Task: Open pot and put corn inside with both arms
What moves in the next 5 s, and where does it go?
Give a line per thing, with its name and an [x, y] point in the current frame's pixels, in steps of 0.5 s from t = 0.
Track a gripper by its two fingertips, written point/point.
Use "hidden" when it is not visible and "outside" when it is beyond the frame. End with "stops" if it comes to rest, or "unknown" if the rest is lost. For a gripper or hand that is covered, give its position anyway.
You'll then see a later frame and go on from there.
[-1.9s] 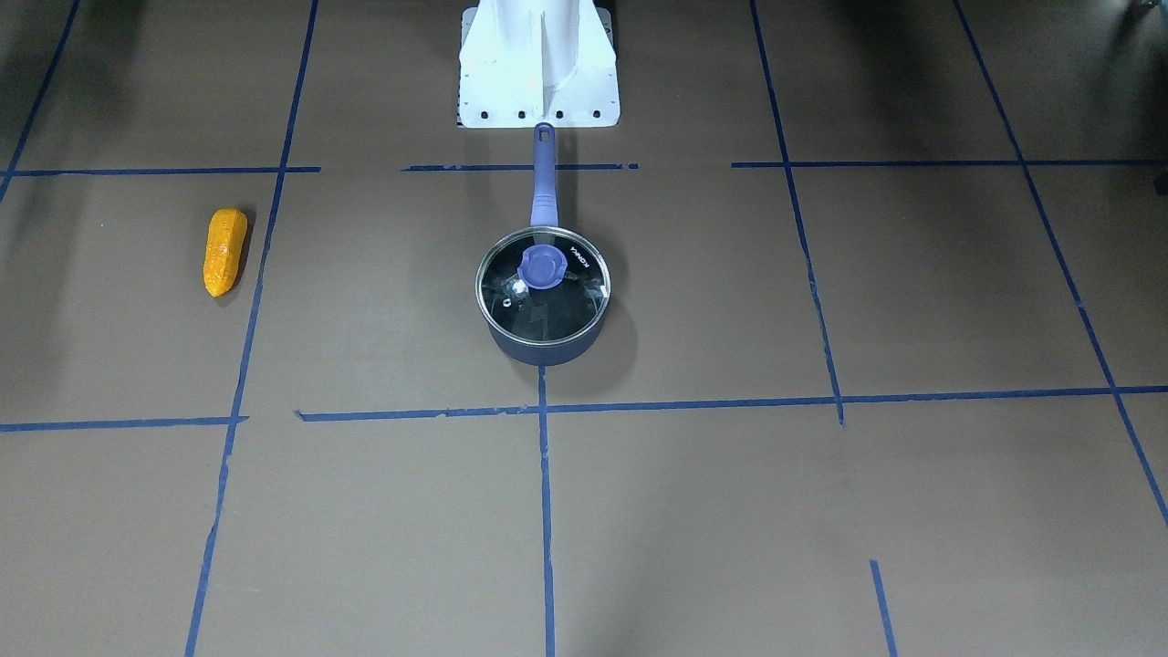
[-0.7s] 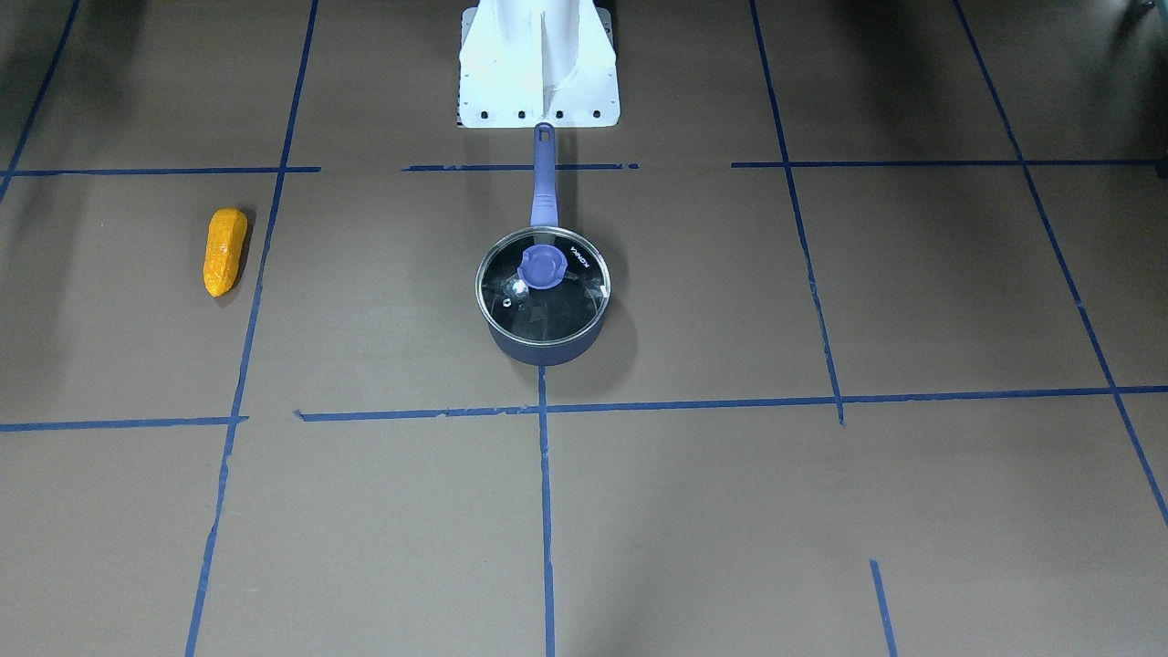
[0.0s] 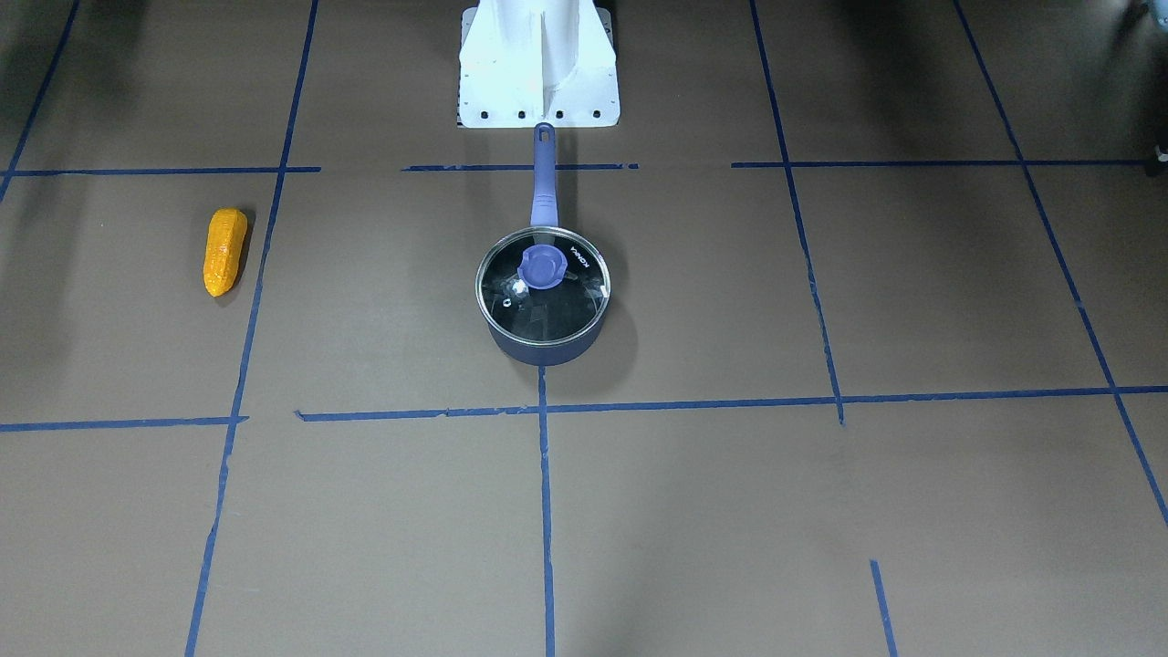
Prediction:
glass lid with blue knob: [544, 285] [544, 285] [544, 285] [544, 285] [544, 285] [544, 285] [544, 285] [544, 285] [544, 281] [583, 271] [690, 255]
robot's left gripper: outside/[1151, 166] outside/[1131, 176] [1145, 213]/[1073, 197] [916, 211]/[846, 201] [702, 199]/[630, 199] [592, 240]/[518, 245] [569, 265]/[499, 271] [564, 276]/[499, 281] [558, 279]/[510, 283] [626, 242]/[575, 244] [745, 238]/[697, 238]

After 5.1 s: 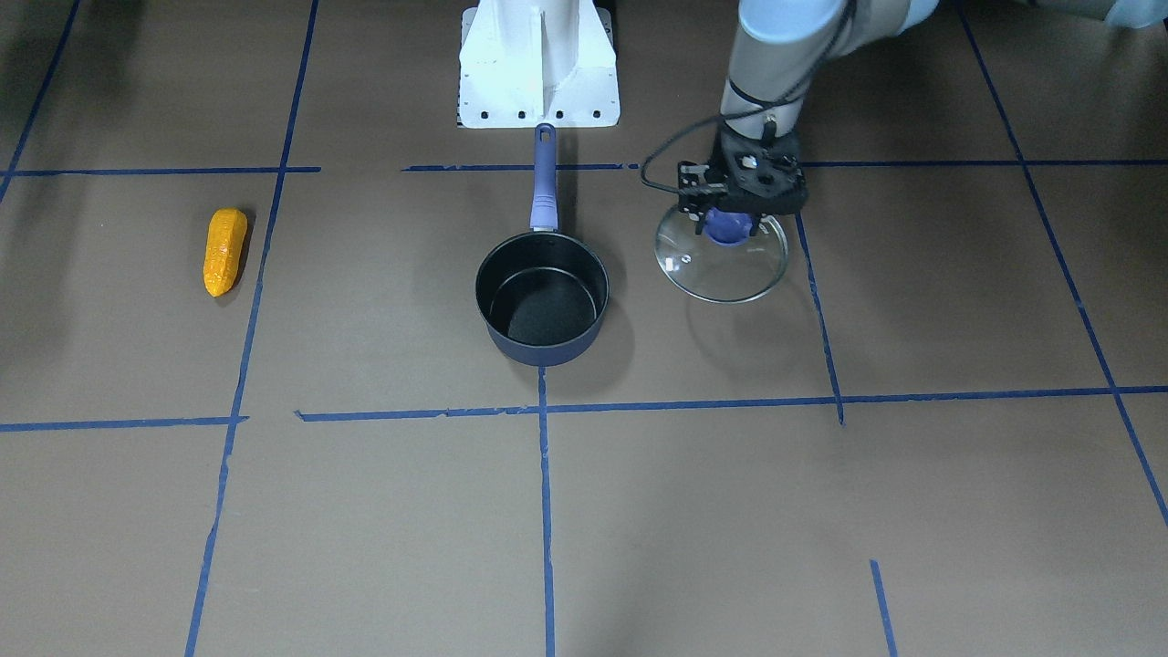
glass lid with blue knob: [721, 250] [733, 264] [745, 278] stops
yellow corn cob: [224, 252] [224, 252] [224, 252] [224, 252] [224, 252] [224, 252] [228, 251] [247, 249] [303, 252] [396, 261] [489, 269]
robot's left gripper: [757, 250]/[711, 251] [774, 266]/[730, 266] [771, 271]/[729, 271] [821, 271]/[759, 272] [881, 258]/[817, 262] [899, 254]/[835, 258] stops
robot's right gripper: outside outside outside outside [110, 276]/[48, 285] [210, 268]/[150, 270] [246, 260]/[189, 262] [234, 268]/[210, 269] [348, 259]/[323, 261] [510, 259]/[483, 258] [547, 275]/[520, 272]

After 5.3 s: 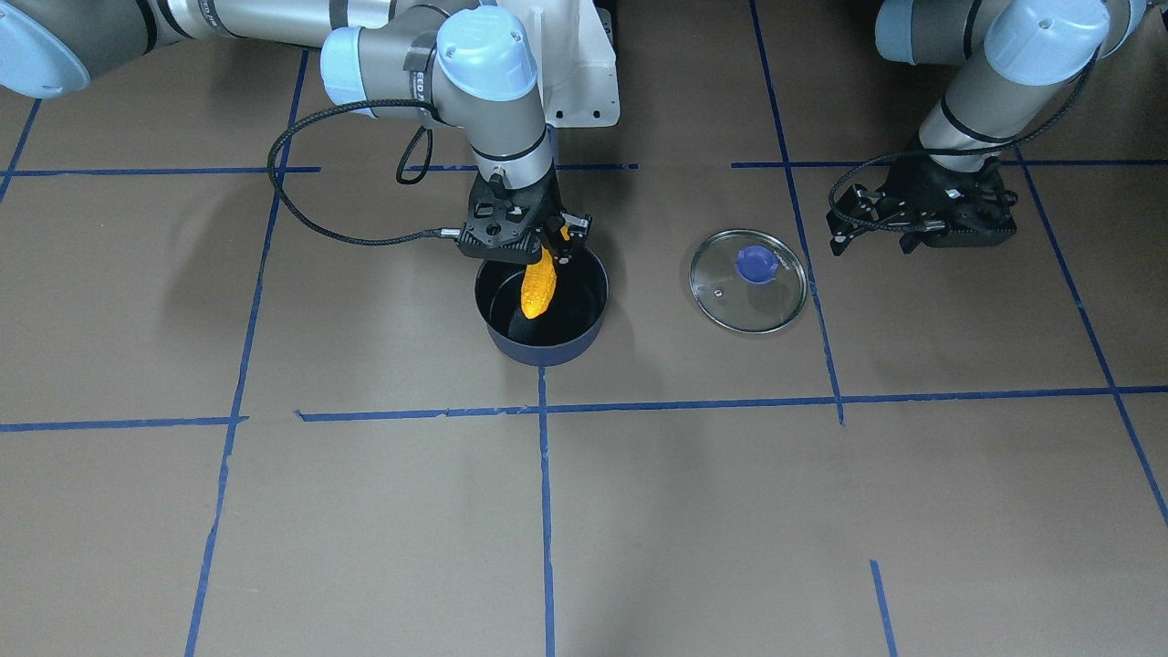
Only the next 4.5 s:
yellow corn cob: [542, 274] [545, 300] stops
robot's left gripper: [899, 251]/[834, 254] [907, 252]/[842, 255] [1022, 248]/[950, 245] outside/[1132, 204] outside/[1163, 181] outside outside outside stops
robot's right gripper: [550, 283]/[523, 279] [541, 276]/[480, 269] [288, 270]/[216, 270] outside outside outside outside outside outside outside

